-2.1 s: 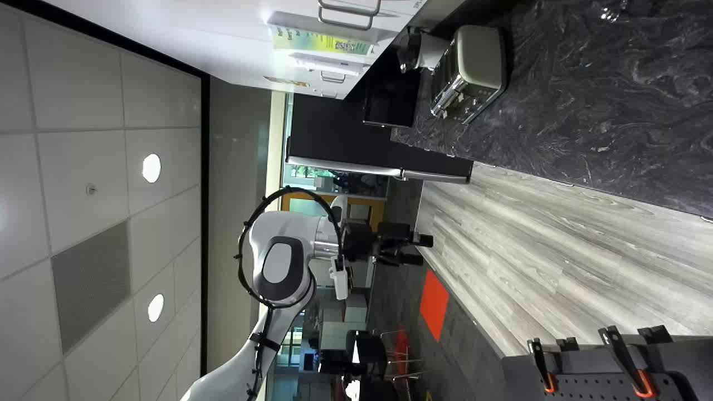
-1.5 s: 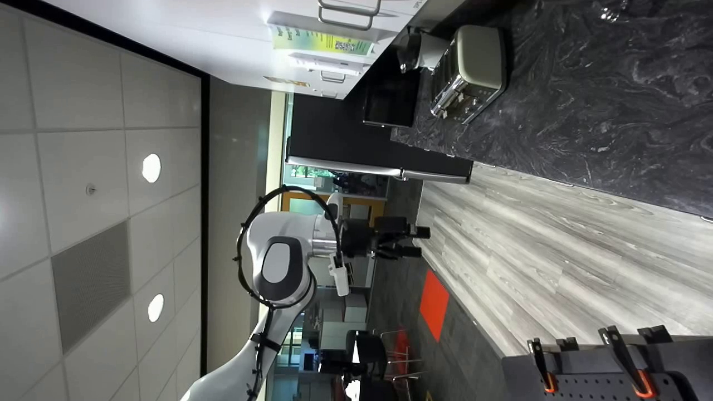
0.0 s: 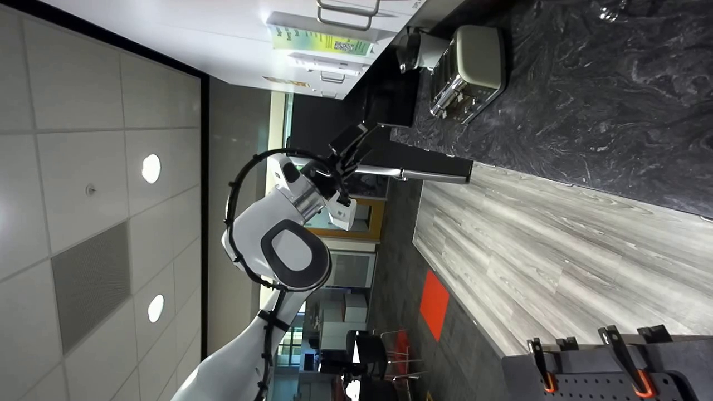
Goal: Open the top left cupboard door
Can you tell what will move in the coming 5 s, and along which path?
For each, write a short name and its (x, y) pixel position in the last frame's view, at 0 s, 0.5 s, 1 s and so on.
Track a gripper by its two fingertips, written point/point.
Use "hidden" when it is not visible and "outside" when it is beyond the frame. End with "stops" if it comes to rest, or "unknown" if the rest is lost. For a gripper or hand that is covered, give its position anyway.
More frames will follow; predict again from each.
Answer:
gripper: (374, 121)/(369, 145) (363, 110)/(360, 134) (350, 77)/(345, 103) (341, 44)/(335, 73) (337, 13)/(334, 46) (339, 11)/(335, 44) (346, 30)/(341, 60) (342, 31)/(338, 61) (346, 27)/(342, 56) (341, 17)/(338, 46) (342, 17)/(340, 30)

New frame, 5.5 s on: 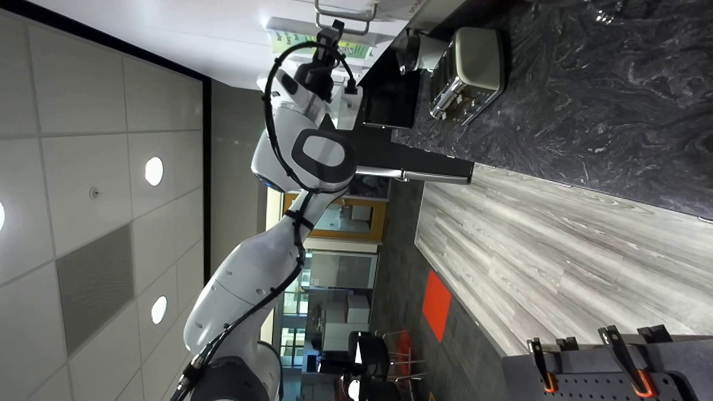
white cupboard door: (226, 13) (218, 22) (209, 32) (200, 48) (193, 70) (192, 72) (193, 72) (194, 76) (200, 91) (211, 93) (216, 91)
gripper: (340, 22)/(340, 26) (340, 37)/(339, 40) (338, 54)/(338, 57) (335, 85)/(335, 87) (331, 124)/(330, 126) (330, 125)/(331, 136) (330, 126)/(332, 149) (330, 131)/(333, 154) (350, 195)/(351, 216) stops

